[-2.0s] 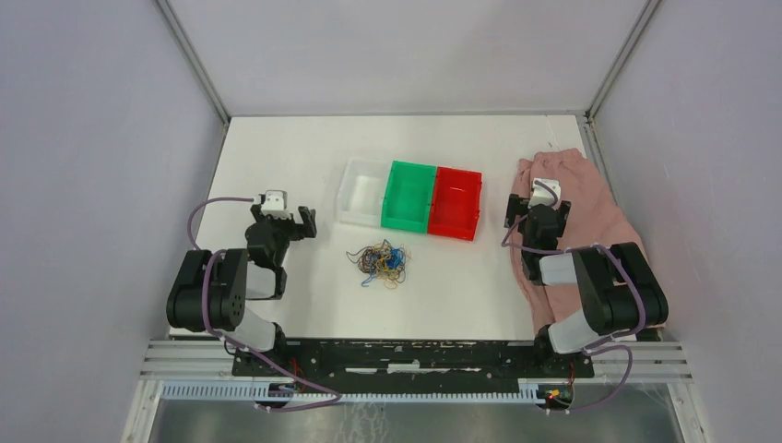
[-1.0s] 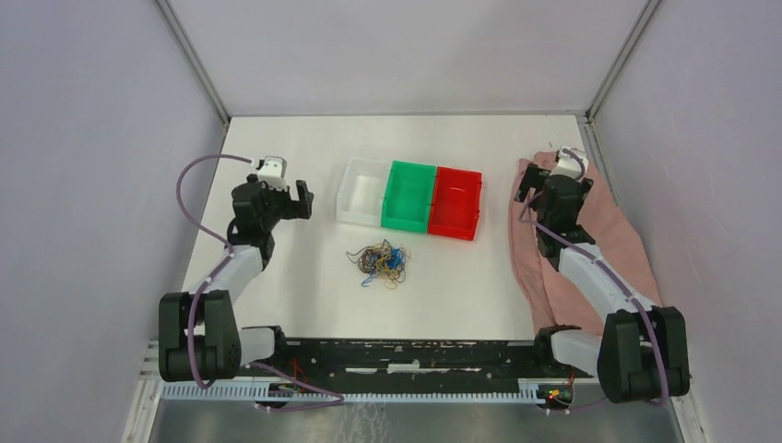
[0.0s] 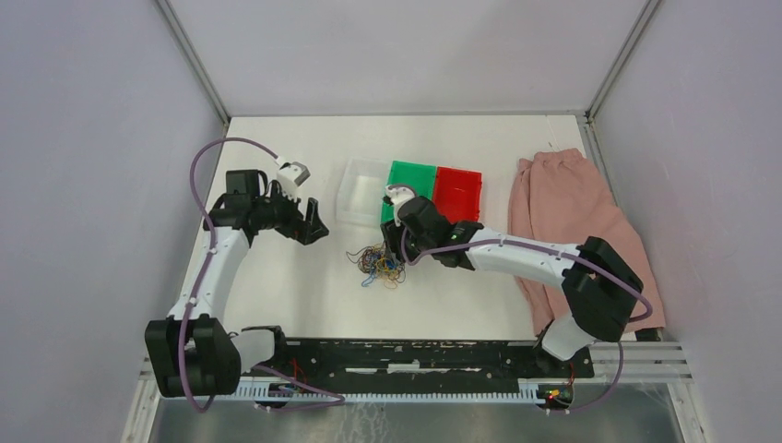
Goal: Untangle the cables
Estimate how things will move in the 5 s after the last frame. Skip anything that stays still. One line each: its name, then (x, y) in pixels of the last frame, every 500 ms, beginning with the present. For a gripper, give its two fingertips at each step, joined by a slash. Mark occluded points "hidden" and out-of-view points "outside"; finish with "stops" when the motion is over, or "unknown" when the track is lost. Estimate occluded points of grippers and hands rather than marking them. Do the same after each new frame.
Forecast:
yellow cable: (385, 263) (385, 263) (385, 263) (385, 263) (385, 263) (385, 265) (380, 264) (362, 264) (356, 271) (352, 268) (350, 265)
blue cable: (381, 261) (381, 261) (381, 261) (381, 261) (381, 261) (381, 263) (377, 263) (360, 265) (360, 270) (357, 267) (354, 268)
blue cable: (387, 264) (387, 264) (387, 264) (387, 264) (387, 264) (386, 268) (382, 267) (368, 265) (367, 275) (363, 270) (360, 273)
yellow cable: (386, 268) (386, 268) (386, 268) (386, 268) (386, 268) (386, 270) (381, 269) (363, 269) (355, 276) (349, 273) (349, 270)
dark brown cable: (370, 259) (370, 259) (370, 259) (370, 259) (370, 259) (370, 261) (367, 261) (360, 265) (358, 274) (352, 271) (351, 270)
robot's left gripper: (305, 218)/(328, 231) (302, 219)/(326, 233) (304, 216)/(328, 233) (304, 218)/(327, 234) (309, 219)/(331, 238) (309, 220)/(331, 238) (312, 228)/(333, 245) (326, 234)/(342, 253) (338, 241)/(347, 257) (344, 239)/(348, 249) (342, 234)/(343, 235)
robot's right gripper: (388, 252)/(402, 244) (386, 251)/(387, 250) (382, 251)/(389, 246) (384, 249)/(384, 249) (367, 243)/(382, 233) (382, 260)/(389, 256) (381, 254)/(381, 254) (363, 246)/(363, 246) (355, 242)/(355, 242) (348, 236)/(348, 236) (346, 237)/(346, 237)

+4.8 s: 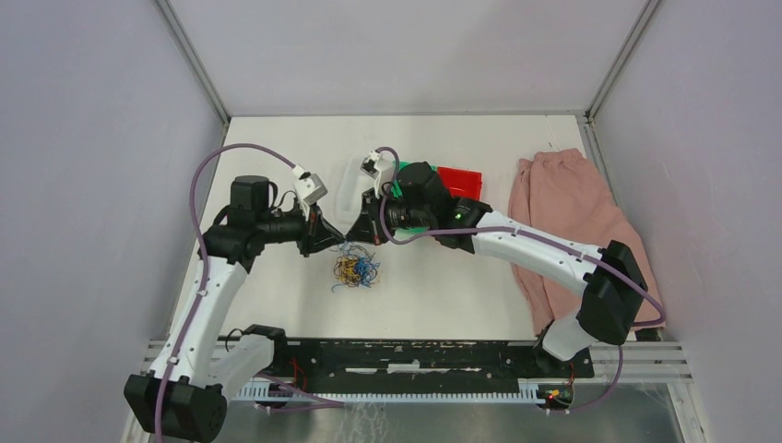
yellow cable: (351, 266) (348, 264) (344, 252) (343, 243) (341, 225) (338, 199) (334, 180) (323, 165) (324, 174) (337, 171) (349, 168)
blue cable: (356, 267) (351, 272) (349, 263) (351, 259) (353, 257) (358, 256) (361, 260) (357, 283) (354, 296) stops
blue cable: (363, 270) (353, 278) (351, 269) (353, 264) (356, 262) (356, 275) (367, 288) (369, 304) (370, 312) stops
yellow cable: (349, 270) (348, 269) (347, 259) (348, 255) (355, 253) (370, 255) (375, 259) (371, 288) (369, 303) stops
dark brown cable: (352, 269) (349, 270) (348, 261) (350, 256) (356, 253) (366, 250) (370, 252) (367, 274) (365, 286) stops
robot's left gripper: (344, 237)/(345, 239) (340, 236)/(341, 237) (333, 221)/(333, 221) (334, 207)/(334, 207) (334, 176)/(334, 176) (315, 136)/(315, 136) (297, 94)/(297, 94) (280, 77)/(280, 77) (310, 150)/(310, 150) (321, 152)/(321, 152) (341, 130)/(341, 130)
robot's right gripper: (347, 236)/(347, 236) (341, 240)/(341, 240) (343, 246)/(357, 233) (340, 229)/(356, 216) (329, 228)/(349, 218) (353, 240)/(374, 232) (357, 237)/(380, 229) (359, 241)/(385, 232) (352, 241)/(374, 229) (344, 213)/(365, 199) (381, 186)/(404, 180)

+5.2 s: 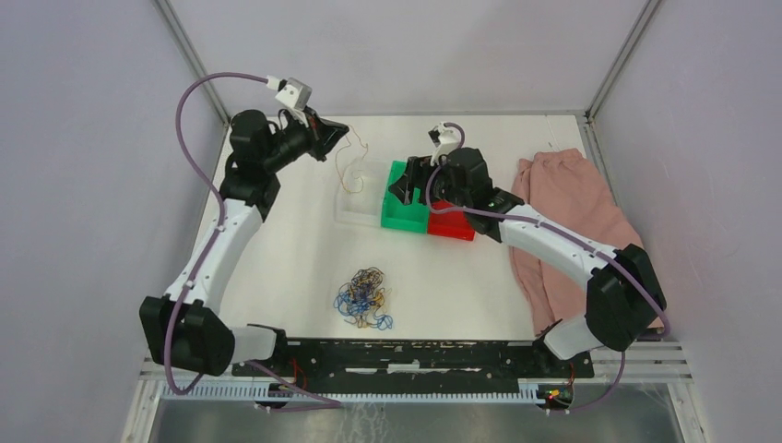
yellow cable: (353, 165) (361, 162) (364, 175) (363, 187) stops
robot's left gripper: (348, 127)/(348, 127) (362, 114)/(362, 114) (361, 133)/(361, 133) (373, 157)/(373, 157) (371, 157)/(371, 157) (370, 169)/(370, 169) (371, 178)/(375, 181) (364, 159)/(383, 177) (376, 147)/(394, 168) (387, 159)/(392, 174) (383, 178)/(383, 178)
robot's right gripper: (390, 187)/(413, 182) (402, 192)/(425, 189) (406, 190)/(429, 187) (411, 193)/(435, 191) (418, 193)/(441, 192) (419, 196)/(442, 194) (421, 196)/(445, 194) (423, 198)/(447, 196) (424, 198)/(447, 196) (424, 203)/(445, 200) (426, 204)/(444, 202)

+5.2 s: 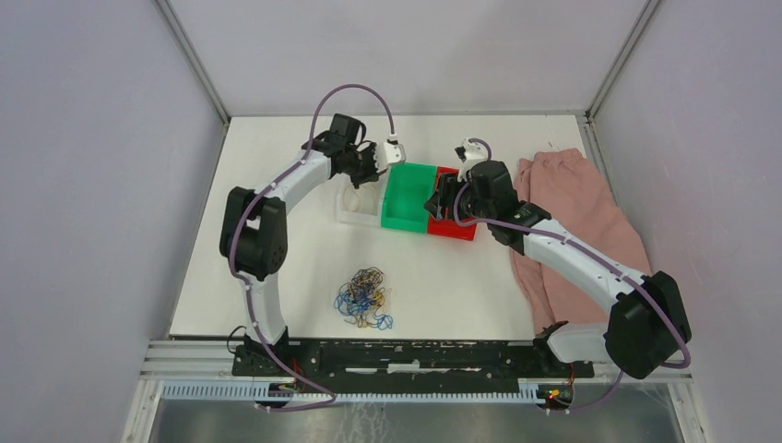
blue cable: (354, 296) (354, 296) (354, 296) (354, 296) (354, 296) (354, 296) (353, 294) (351, 285) (346, 272) (333, 260) (331, 259)
yellow cable: (369, 303) (369, 303) (369, 303) (369, 303) (369, 303) (369, 303) (368, 300) (364, 289) (359, 274) (345, 266) (345, 268)
dark brown cable: (365, 286) (365, 286) (365, 286) (365, 286) (365, 286) (365, 286) (365, 285) (362, 280) (358, 274) (346, 267) (347, 274)
robot's left gripper: (378, 180)/(378, 180) (372, 158)/(383, 185) (365, 158)/(377, 183) (335, 198)/(353, 221) (313, 227)/(333, 251) (303, 228)/(325, 249) (294, 219)/(317, 238) (304, 222)/(325, 245) (327, 238)/(338, 265) (329, 227)/(340, 255) (335, 228)/(335, 229)
robot's right gripper: (426, 204)/(443, 202) (426, 204)/(448, 201) (423, 203)/(449, 200) (388, 233)/(409, 221) (365, 282)/(375, 262) (361, 287)/(365, 268) (366, 282)/(366, 281) (359, 251)/(359, 251) (342, 237)/(342, 237) (325, 218)/(325, 218) (325, 215)/(325, 215)

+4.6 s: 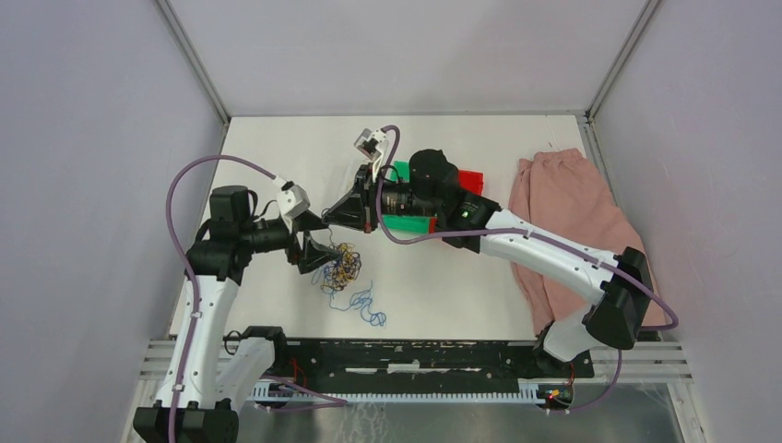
blue cable: (331, 259) (331, 259) (331, 259) (327, 241) (320, 217) (317, 191) (308, 161) (305, 165) (308, 166) (304, 162) (301, 156)
yellow cable: (343, 267) (345, 268) (347, 270) (338, 266) (326, 262) (334, 261) (339, 239) (331, 249) (334, 261) stops
dark brown cable: (345, 268) (347, 275) (350, 281) (344, 276) (333, 270) (336, 265) (343, 252) (336, 262) stops
robot's left gripper: (330, 226)/(341, 253) (335, 228)/(335, 228) (331, 216)/(331, 216) (328, 198)/(328, 198) (327, 162)/(327, 162) (313, 122)/(313, 122) (290, 63)/(290, 63) (277, 58)/(277, 58) (284, 61)/(284, 61) (274, 52)/(274, 52) (271, 58)/(271, 58)
robot's right gripper: (323, 217)/(323, 217) (329, 217)/(331, 214) (349, 234)/(358, 216) (320, 239)/(324, 226) (311, 237)/(315, 231) (324, 243)/(333, 238) (332, 249)/(346, 242) (342, 220)/(357, 214) (316, 238)/(327, 223) (323, 230)/(337, 219) (313, 226)/(328, 215)

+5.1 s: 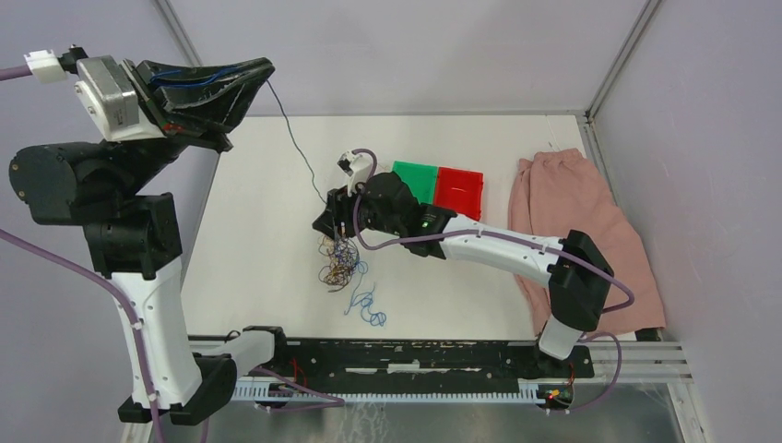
blue cable: (301, 154) (221, 134) (169, 179) (187, 172) (238, 163) (250, 158) (255, 160) (267, 156) (290, 142) (309, 152) (319, 199)
yellow cable: (336, 257) (327, 234) (307, 250) (298, 311) (301, 306) (298, 293) (297, 286) (301, 280) (319, 254) (333, 241) (333, 258)
dark brown cable: (338, 266) (334, 246) (325, 265) (299, 317) (300, 318) (301, 314) (301, 311) (303, 306) (312, 287) (321, 272) (321, 273)
robot's left gripper: (270, 60)/(270, 60) (130, 6)/(130, 6) outside outside outside outside outside outside outside outside (296, 129)/(299, 130)
robot's right gripper: (314, 223)/(329, 214) (325, 229)/(343, 224) (339, 245)/(357, 243) (342, 243)/(360, 238) (305, 239)/(311, 219) (292, 243)/(300, 231) (286, 235)/(296, 219) (301, 233)/(316, 213) (302, 183)/(317, 173) (326, 198)/(336, 192) (330, 206)/(332, 204)

